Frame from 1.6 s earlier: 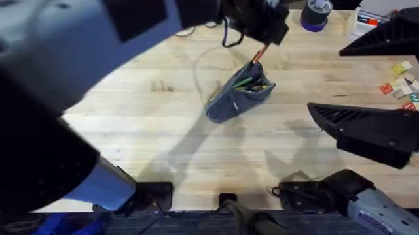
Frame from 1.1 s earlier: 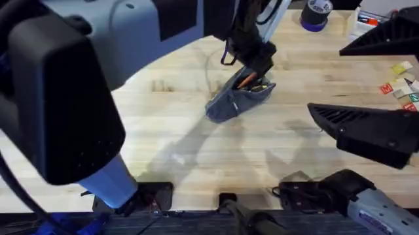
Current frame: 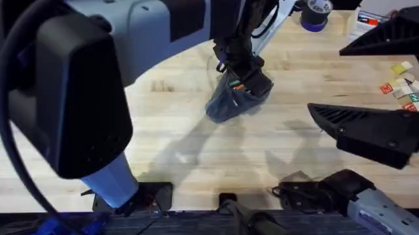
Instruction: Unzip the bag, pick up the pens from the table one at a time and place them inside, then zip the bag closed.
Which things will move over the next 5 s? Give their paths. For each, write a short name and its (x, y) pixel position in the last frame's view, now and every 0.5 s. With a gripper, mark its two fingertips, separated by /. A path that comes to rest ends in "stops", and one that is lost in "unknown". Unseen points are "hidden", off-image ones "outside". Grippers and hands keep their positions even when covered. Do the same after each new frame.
robot's left gripper: (233, 71)/(255, 90) (221, 44)/(246, 68) (195, 65)/(216, 91) (187, 75)/(207, 100) (192, 83)/(204, 112) (185, 75)/(197, 103) stops
robot's right gripper: (309, 102)/(341, 49) (309, 99)/(341, 47) (309, 98)/(341, 45) (286, 88)/(314, 56) (266, 83)/(294, 70) (260, 83)/(290, 80) (249, 87)/(282, 88) (236, 100)/(270, 99) (236, 98)/(270, 99) (221, 97)/(253, 97) (213, 97)/(241, 96)

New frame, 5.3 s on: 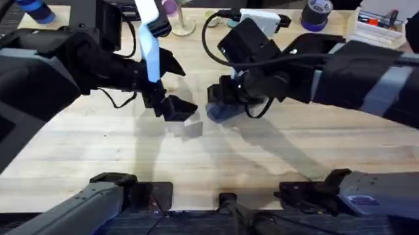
robot's left gripper: (186, 75)/(198, 104) (186, 75)/(198, 104) (186, 75)/(198, 104) (186, 75)/(198, 104) (186, 75)/(198, 104) (186, 75)/(198, 104) (186, 75)/(198, 104) (186, 75)/(198, 104) (186, 74)/(198, 103) (189, 78)/(200, 106) (204, 76)/(211, 100)
robot's right gripper: (218, 98)/(231, 97) (218, 97)/(230, 97) (218, 92)/(250, 85) (222, 100)/(254, 93) (222, 100)/(254, 93) (213, 100)/(243, 96) (220, 101)/(230, 100) (224, 100)/(225, 100) (224, 99)/(224, 99) (223, 94)/(223, 94) (220, 86)/(221, 86)

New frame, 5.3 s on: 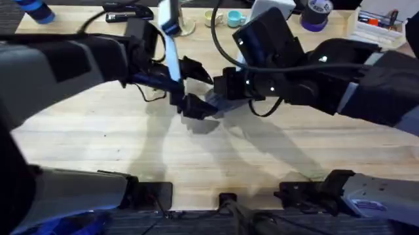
grey zippered pencil bag: (240, 89) (244, 87) (249, 84) (251, 85) (243, 93) stops
robot's left gripper: (214, 83)/(219, 107) (221, 95)/(221, 95) (229, 89)/(229, 89) (234, 85)/(234, 85) (220, 99)/(220, 99) (218, 91)/(222, 108) (218, 89)/(222, 111) (210, 85)/(217, 108) (198, 71)/(207, 98) (191, 75)/(202, 100) (191, 75)/(201, 100)
robot's right gripper: (220, 86)/(220, 86) (221, 85)/(221, 85) (238, 73)/(238, 73) (255, 64)/(255, 64) (327, 24)/(327, 24) (317, 25)/(327, 32) (288, 49)/(316, 63) (276, 70)/(310, 72) (250, 107)/(281, 95) (245, 113)/(276, 100) (241, 113)/(273, 103)

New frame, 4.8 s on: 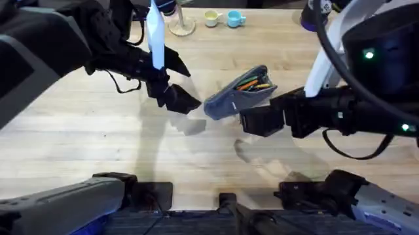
robot's left gripper: (191, 75)/(202, 100) (191, 75)/(202, 100) (191, 75)/(202, 100) (191, 75)/(202, 100) (191, 75)/(202, 100) (191, 75)/(202, 100) (191, 75)/(201, 100) (191, 76)/(202, 101) (204, 86)/(212, 107) (216, 94)/(220, 109) (218, 98)/(218, 98)
robot's right gripper: (243, 113)/(274, 101) (241, 106)/(274, 102) (229, 105)/(261, 101) (220, 105)/(250, 102) (222, 97)/(244, 95) (230, 97)/(231, 96) (230, 96)/(230, 96) (234, 83)/(234, 83) stops

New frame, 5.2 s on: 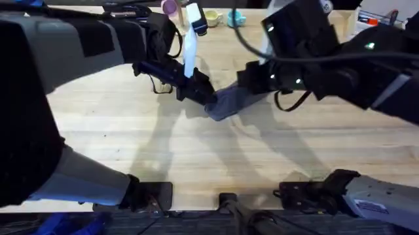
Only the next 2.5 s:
robot's left gripper: (218, 98)/(218, 98) (219, 97)/(219, 97) (220, 97)/(220, 97) (218, 95)/(218, 96) (214, 85)/(220, 107) (205, 74)/(217, 92)
robot's right gripper: (245, 78)/(245, 78) (276, 68)/(276, 68) (281, 76)/(281, 76) (285, 59)/(306, 63) (302, 43)/(336, 51) (300, 54)/(339, 51)

